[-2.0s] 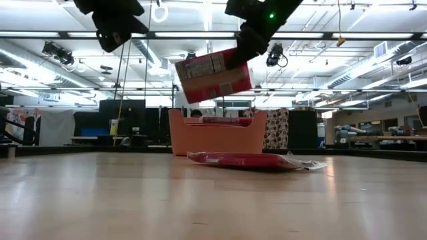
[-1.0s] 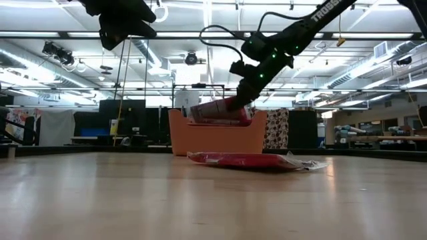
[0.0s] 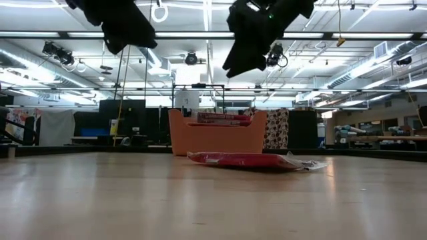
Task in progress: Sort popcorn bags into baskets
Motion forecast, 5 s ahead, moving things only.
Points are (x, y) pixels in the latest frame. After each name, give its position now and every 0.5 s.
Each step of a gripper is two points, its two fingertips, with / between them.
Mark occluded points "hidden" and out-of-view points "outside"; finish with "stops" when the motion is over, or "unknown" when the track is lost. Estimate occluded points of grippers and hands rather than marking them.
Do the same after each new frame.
red popcorn bag: (252, 161) (252, 161) (252, 161) (252, 161) (245, 156) (234, 149) (222, 141) (207, 121) (194, 106) (191, 101) (179, 86)
robot's left gripper: (155, 45)/(154, 34) (138, 61)/(134, 48) (155, 10)/outside (149, 16)/outside (151, 25)/(150, 7) (153, 27)/(152, 9) (149, 45)/(144, 30) (157, 96)/(151, 87) (161, 98)/(154, 90) (159, 96)/(155, 85) (159, 97)/(155, 86)
robot's right gripper: (224, 67)/(227, 75) (247, 63)/(253, 74) (263, 125)/(265, 130) (269, 141)/(267, 134) (269, 163)/(269, 153) (281, 168)/(279, 162) (259, 144)/(259, 144) (231, 81)/(231, 81) (213, 49)/(213, 50) (215, 52)/(215, 52) (195, 26)/(195, 27)

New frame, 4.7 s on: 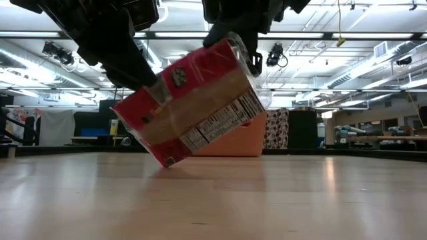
red popcorn bag: (191, 101) (170, 76) (165, 60) (184, 49) (205, 48) (214, 67) (221, 105) (222, 114) stops
robot's left gripper: (160, 95)/(156, 83) (153, 96)/(149, 87) (144, 92)/(143, 89) (172, 61)/(172, 59) (196, 63)/(197, 61) (208, 78)/(209, 78) (209, 110)/(210, 112) (203, 90)/(206, 91) (211, 66)/(213, 63) (209, 56)/(210, 51) (191, 37)/(192, 29)
robot's right gripper: (208, 45)/(208, 46) (183, 9)/(183, 9) outside/(183, 4) (242, 33)/(244, 39) (263, 41)/(265, 44) (261, 50)/(263, 53) (265, 51)/(267, 54) (266, 52)/(267, 55) (273, 59)/(273, 60) (293, 41)/(293, 42) (295, 45)/(295, 45)

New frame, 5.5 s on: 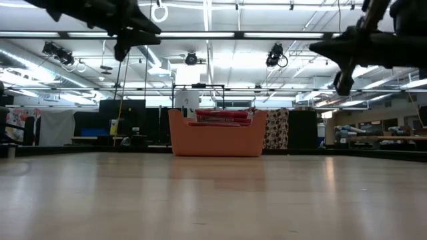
robot's left gripper: (161, 42)/(163, 33) (132, 38)/(133, 29) (106, 27)/(104, 16) (106, 34)/(102, 23) (111, 72)/(109, 62) (115, 85)/(114, 79) stops
robot's right gripper: (307, 48)/(307, 49) (314, 41)/(314, 42) (315, 37)/(315, 38) (315, 40)/(315, 41) (315, 39)/(315, 41) (317, 35)/(317, 37) (320, 30)/(320, 31) stops

